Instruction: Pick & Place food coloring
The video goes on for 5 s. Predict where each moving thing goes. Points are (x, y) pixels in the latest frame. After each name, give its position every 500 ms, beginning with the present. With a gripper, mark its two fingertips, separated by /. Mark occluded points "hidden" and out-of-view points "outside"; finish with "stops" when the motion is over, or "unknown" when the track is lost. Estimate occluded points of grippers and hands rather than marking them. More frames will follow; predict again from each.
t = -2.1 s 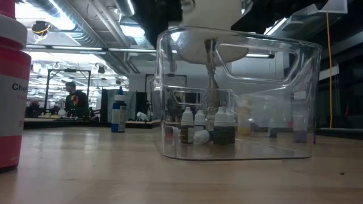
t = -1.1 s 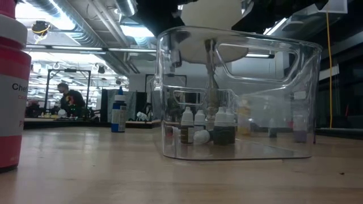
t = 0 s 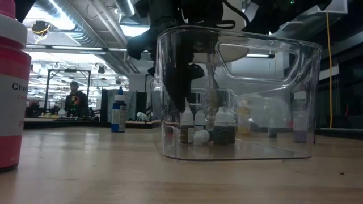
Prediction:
robot's left gripper: (187, 112)/(183, 111) (193, 98)/(187, 96) (181, 57)/(182, 55) (173, 94)/(176, 93) (167, 104)/(171, 103) (161, 109)/(165, 107) (167, 108)/(171, 105) (179, 115)/(185, 111) (180, 123)/(185, 121) (184, 120)/(188, 118) (186, 124)/(188, 123)

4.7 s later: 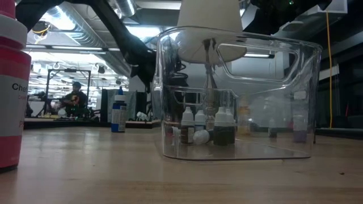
small olive-green dropper bottle: hidden hidden hidden (145, 58) (165, 12) (189, 23) (221, 54) (247, 100) (249, 123) (251, 129) (251, 129)
robot's left gripper: (184, 123)/(187, 122) (183, 123)/(185, 123) (153, 110)/(155, 110) (145, 61)/(146, 60) (170, 6)/(170, 1) (194, 17)/(192, 11) (233, 41)/(231, 37) (258, 92)/(257, 90) (259, 120)/(258, 119) (259, 112)/(257, 110) (204, 52)/(201, 49)
robot's right gripper: (237, 39)/(237, 40) (237, 39)/(237, 40) (237, 40)/(237, 41) (240, 43)/(239, 44) (239, 42)/(239, 43) (238, 40)/(237, 41) (238, 40)/(237, 41) (235, 47)/(235, 48) (235, 49)/(234, 50) (235, 49)/(234, 50) (241, 56)/(241, 57)

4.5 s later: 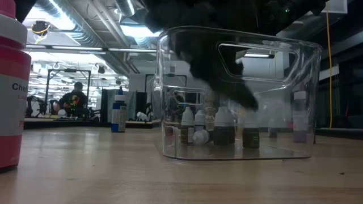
small dark dropper bottle: hidden hidden hidden hidden hidden hidden (234, 80) (227, 31) (215, 67) (213, 103) (213, 120)
robot's left gripper: (259, 112)/(257, 110) (204, 52)/(201, 49) (157, 11)/(159, 6) outside outside (150, 2)/outside (150, 2)/outside (141, 4)/(144, 2) (131, 1)/outside outside outside
robot's right gripper: (235, 49)/(234, 50) (241, 56)/(241, 57) (247, 85)/(242, 86) (235, 118)/(229, 115) (232, 125)/(228, 123) (231, 125)/(229, 124) (233, 96)/(232, 96) (230, 12)/(227, 15) (211, 63)/(209, 64) (211, 101)/(210, 102) (212, 119)/(211, 119)

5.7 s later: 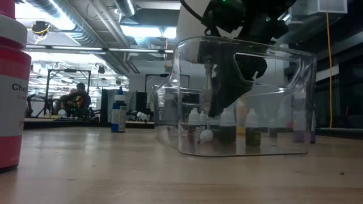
small dark bottle with white label: (272, 126) (272, 126) (272, 126) (272, 126) (272, 126) (271, 120) (270, 112) (265, 95) (249, 45) (227, 50) (211, 89)
robot's right gripper: (211, 117)/(210, 118) (238, 63)/(238, 66) (276, 77)/(278, 78) (271, 109)/(278, 111) (274, 131)/(279, 129) (271, 129)/(275, 128) (273, 128)/(274, 129) (271, 96)/(271, 97) (270, 27)/(266, 32) (224, 47)/(217, 50) (218, 93)/(210, 93)

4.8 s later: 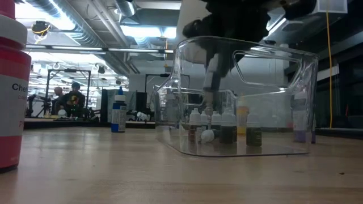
small dark bottle with white label: (212, 74) (209, 111) (213, 113) (215, 120) (217, 127) stops
blue food coloring bottle: (119, 112) (119, 112) (119, 112) (119, 112) (119, 112) (119, 112) (119, 112) (119, 112) (119, 112) (138, 89) (161, 60)
clear plastic bin: (238, 98) (238, 98) (234, 97) (232, 97) stops
robot's left gripper: (133, 0)/outside (133, 0)/outside outside outside outside (120, 19)/(122, 18) (117, 67)/(119, 66) (124, 84)/(129, 81) (122, 111)/(130, 112) (122, 111)/(126, 111) (153, 45)/(156, 39)
robot's right gripper: (220, 76)/(211, 77) (218, 119)/(209, 118) (220, 122)/(212, 121) (221, 118)/(209, 117) (225, 96)/(213, 96) (214, 32)/(213, 34) (223, 10)/(224, 16) (245, 10)/(245, 15) (249, 7)/(247, 12) (250, 11)/(248, 16) (250, 12)/(248, 16)

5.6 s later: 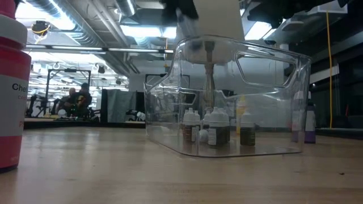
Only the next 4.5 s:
blue food coloring bottle: (189, 26) (195, 55) (201, 84) (211, 105) (225, 122) (231, 129) stops
robot's left gripper: (194, 24)/(196, 16) (209, 67)/(209, 64) (212, 78)/(212, 75) (211, 92)/(212, 90) (211, 94)/(211, 92) (209, 90)/(211, 90) (174, 31)/(176, 25) outside outside (39, 56)/(5, 21)
robot's right gripper: (250, 13)/(248, 17) (249, 13)/(248, 18) (249, 13)/(248, 18) (249, 13)/(248, 18) (250, 14)/(248, 19) (251, 17)/(250, 22) (252, 16)/(250, 19) (252, 15)/(249, 18) (256, 7)/(252, 11) (256, 7)/(252, 12)

